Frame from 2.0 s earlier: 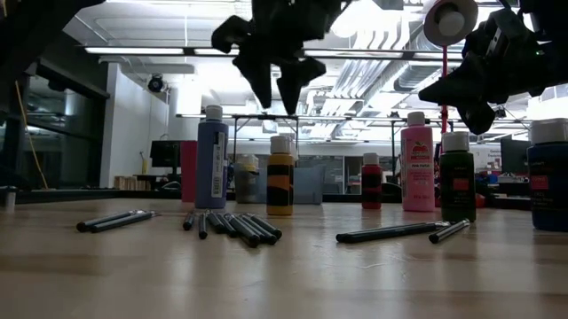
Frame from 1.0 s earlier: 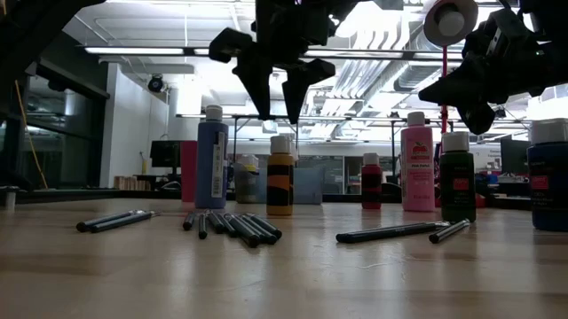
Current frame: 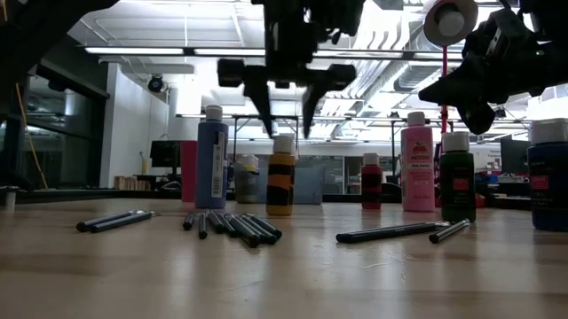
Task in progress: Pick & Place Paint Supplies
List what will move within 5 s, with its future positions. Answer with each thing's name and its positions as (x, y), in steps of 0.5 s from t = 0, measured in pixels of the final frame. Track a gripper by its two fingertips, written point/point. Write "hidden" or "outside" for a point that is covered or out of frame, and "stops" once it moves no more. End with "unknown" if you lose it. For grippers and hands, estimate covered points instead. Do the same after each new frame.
orange paint bottle with black stripes: (280, 176) (281, 176) (282, 176) (283, 176) (289, 130) (283, 141) (276, 152) (270, 172) (265, 179) stops
robot's left gripper: (306, 139)/(273, 139) (301, 147)/(268, 146) (298, 149)/(271, 149) (292, 156)/(274, 156) (293, 109)/(282, 108) (281, 115)/(277, 115) (274, 136)/(273, 138) (268, 159)/(268, 160) (264, 164)/(265, 166) stops

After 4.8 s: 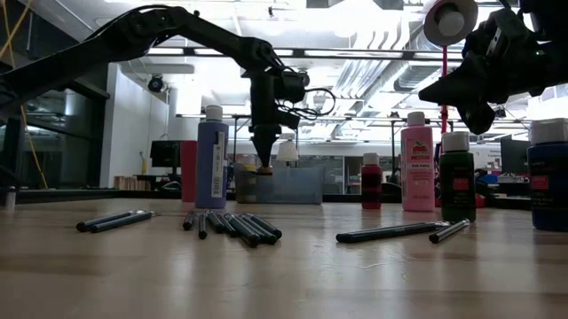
robot's left gripper: (263, 164)/(264, 166) (264, 162)/(265, 166) (275, 132)/(274, 138) (315, 79)/(310, 82) (309, 63)/(305, 66) (234, 58)/(227, 62) (175, 69)/(168, 73) (155, 90)/(143, 93) (151, 100)/(138, 103) stops

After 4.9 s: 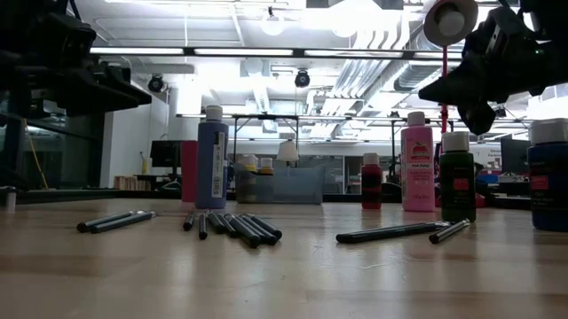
robot's right gripper: (420, 93)/(420, 93) (443, 27)/(443, 27) outside outside outside outside outside outside outside outside outside/(417, 18)

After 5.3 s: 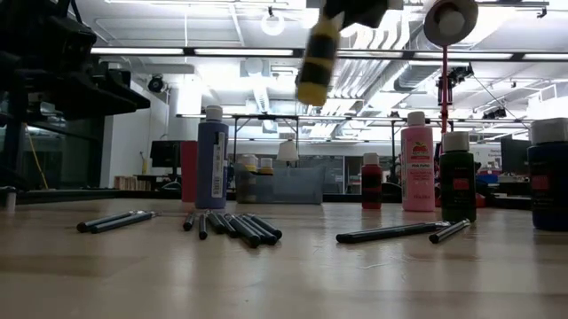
yellow paint bottle with black stripes: (319, 57) (307, 94) (295, 126) (282, 148) (269, 170) (265, 177) stops
robot's right gripper: (327, 18)/(327, 31) (302, 78)/(305, 81) (291, 111)/(296, 113) (272, 137)/(279, 139) (266, 151)/(273, 153) (261, 159)/(268, 161) (262, 158)/(271, 160) (261, 148)/(274, 152) (290, 119)/(303, 127) (348, 132)/(358, 138) (362, 153)/(373, 155)

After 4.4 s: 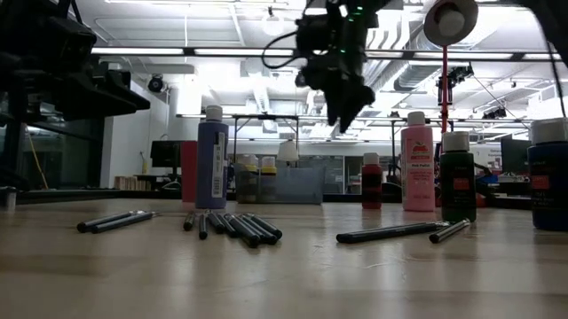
red paint bottle with black stripes: (371, 181) (371, 181) (371, 181) (371, 181) (355, 140) (311, 124) (283, 151) (271, 171) (267, 176) stops
robot's right gripper: (335, 125)/(345, 132) (360, 151)/(371, 153) (364, 163)/(374, 164) (369, 163)/(375, 164) (362, 127)/(366, 131) (313, 97)/(316, 100) (285, 136)/(288, 136) (276, 153)/(280, 152) (269, 161)/(273, 160) (265, 160)/(270, 160) (274, 146)/(281, 147)

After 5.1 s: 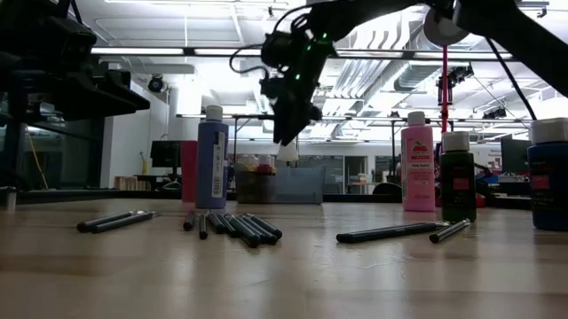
dark green paint bottle: (457, 178) (457, 178) (457, 178) (457, 178) (457, 178) (457, 178) (395, 140) (324, 98) (303, 122) (294, 154) (289, 169)
robot's right gripper: (276, 139)/(283, 141) (326, 86)/(333, 100) (398, 77)/(415, 89) (446, 125)/(476, 127) (445, 145)/(473, 146) (449, 152)/(470, 153) (401, 121)/(415, 126) (323, 70)/(331, 77) (304, 103)/(308, 104) (296, 137)/(300, 138) (292, 158)/(297, 157)

